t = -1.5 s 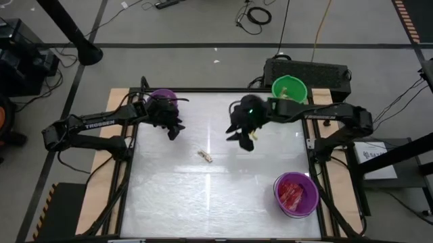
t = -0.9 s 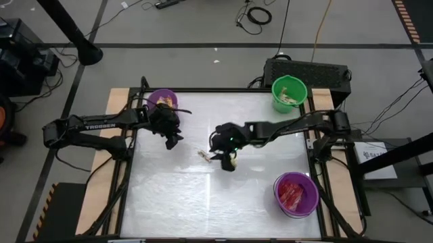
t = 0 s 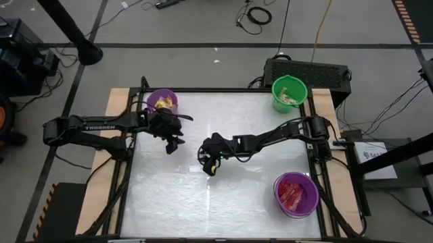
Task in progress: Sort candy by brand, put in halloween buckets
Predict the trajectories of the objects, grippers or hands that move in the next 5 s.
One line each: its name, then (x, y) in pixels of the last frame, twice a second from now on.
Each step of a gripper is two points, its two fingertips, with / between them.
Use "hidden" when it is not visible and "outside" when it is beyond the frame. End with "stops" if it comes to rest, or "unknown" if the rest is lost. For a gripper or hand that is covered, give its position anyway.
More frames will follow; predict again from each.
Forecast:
cream wrapped candy: hidden hidden (205, 157) (221, 140) (236, 123) (252, 107) hidden hidden hidden hidden (286, 99)
robot's left gripper: (183, 136)/(185, 143) (183, 135)/(185, 142) (183, 135)/(185, 142) (183, 135)/(185, 142) (187, 132)/(189, 139) (188, 132)/(189, 139) (189, 131)/(190, 138) (193, 128)/(195, 134) (197, 122)/(199, 128) (196, 114)/(197, 121) (166, 103)/(169, 110)
robot's right gripper: (198, 160)/(200, 154) (205, 166)/(206, 160) (208, 165)/(210, 159) (210, 162)/(212, 158) (212, 155)/(213, 154) (252, 116)/(252, 116) (289, 96)/(289, 96) (293, 95)/(293, 95) (290, 94)/(294, 91) (260, 106)/(261, 103) (264, 114)/(264, 114)

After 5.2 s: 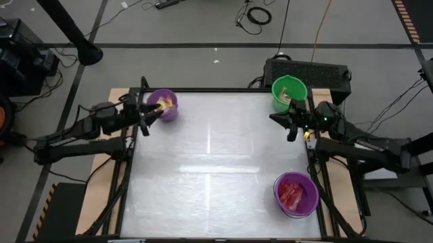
robot's left gripper: (162, 105)/(165, 111) (157, 108)/(158, 113) (159, 111)/(158, 116) (170, 128)/(171, 134) stops
robot's right gripper: (268, 116)/(268, 116) (273, 122)/(273, 122) (272, 128)/(272, 128) stops

